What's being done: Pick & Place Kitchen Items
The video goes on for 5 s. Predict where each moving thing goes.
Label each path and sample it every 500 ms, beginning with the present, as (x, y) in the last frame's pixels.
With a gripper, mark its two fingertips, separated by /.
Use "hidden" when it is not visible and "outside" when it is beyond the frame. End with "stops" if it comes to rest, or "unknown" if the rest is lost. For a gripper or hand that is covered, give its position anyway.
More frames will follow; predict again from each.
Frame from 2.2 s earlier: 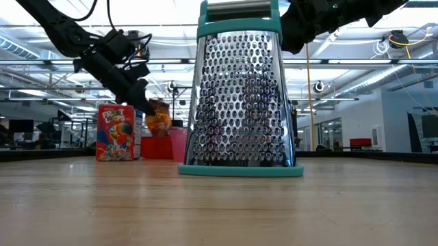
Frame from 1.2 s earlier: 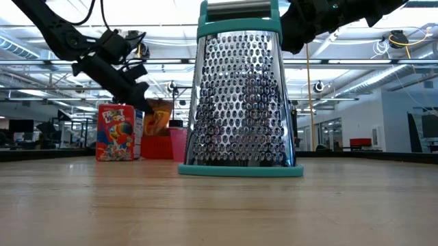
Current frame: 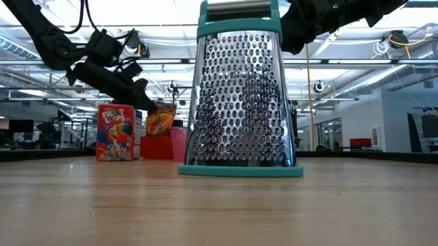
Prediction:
red Froot Loops box: (115, 133) (115, 133) (115, 133) (115, 133) (115, 133) (115, 133) (118, 130) (130, 114) (143, 98) hidden hidden
left gripper: (155, 111)/(159, 109) (156, 99)/(160, 96) (149, 87)/(153, 82) (135, 87)/(137, 81) (129, 96)/(131, 92) (122, 106)/(125, 102) (119, 110)/(123, 107) (131, 94)/(134, 91) (142, 78)/(145, 75) (160, 78)/(163, 75) (183, 90)/(186, 87)

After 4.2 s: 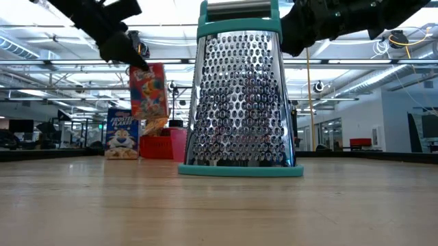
left gripper: (146, 71)/(150, 68) (169, 83)/(173, 80) (192, 95)/(195, 92) (205, 111)/(208, 107) (203, 111)/(209, 107) (192, 104)/(198, 100) (159, 96)/(163, 94) (133, 103)/(136, 101) (128, 107)/(132, 105) (123, 111)/(127, 108) (118, 114)/(122, 111)
right gripper: (259, 59)/(257, 47) (259, 59)/(257, 47) (259, 59)/(257, 47) (259, 60)/(257, 49) (260, 63)/(257, 51) (260, 66)/(258, 54) stops

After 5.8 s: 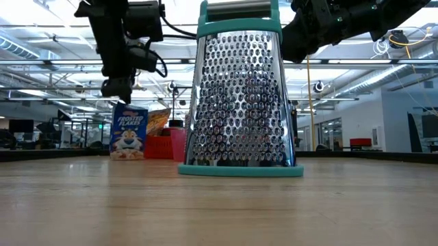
blue Frosted Flakes box: (129, 132) (128, 133) (127, 133) (126, 133) (127, 133) (127, 134) (128, 134) (142, 124) (164, 107) (187, 91) (192, 111)
left gripper: (127, 105)/(130, 103) (128, 107)/(130, 105) (127, 109)/(130, 107) (124, 108)/(128, 106) (126, 103)/(129, 101) (124, 109)/(127, 107) (122, 116)/(126, 112) (133, 109)/(138, 105) (154, 93)/(158, 90) (174, 78)/(179, 74) (183, 94)/(188, 91)

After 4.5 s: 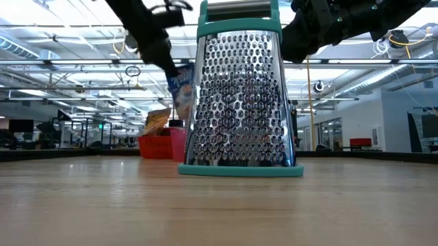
blue Frosted Flakes box: (187, 91) (192, 111) (191, 122) (194, 128) (198, 130) stops
left gripper: (174, 78)/(179, 74) (183, 94)/(188, 91) (184, 104)/(189, 102) (182, 106)/(187, 104) (166, 90)/(171, 86) (137, 85)/(140, 79) (122, 90)/(124, 84) (118, 92)/(120, 86) (114, 94)/(116, 89) stops
right gripper: (261, 68)/(258, 56) (261, 70)/(258, 58) (261, 70)/(259, 58) (262, 71)/(259, 59) (281, 83)/(282, 72) (302, 75)/(309, 62) (312, 58)/(322, 42) (320, 46)/(333, 29) (328, 34)/(343, 15) (335, 22)/(354, 8) (343, 10)/(366, 0)

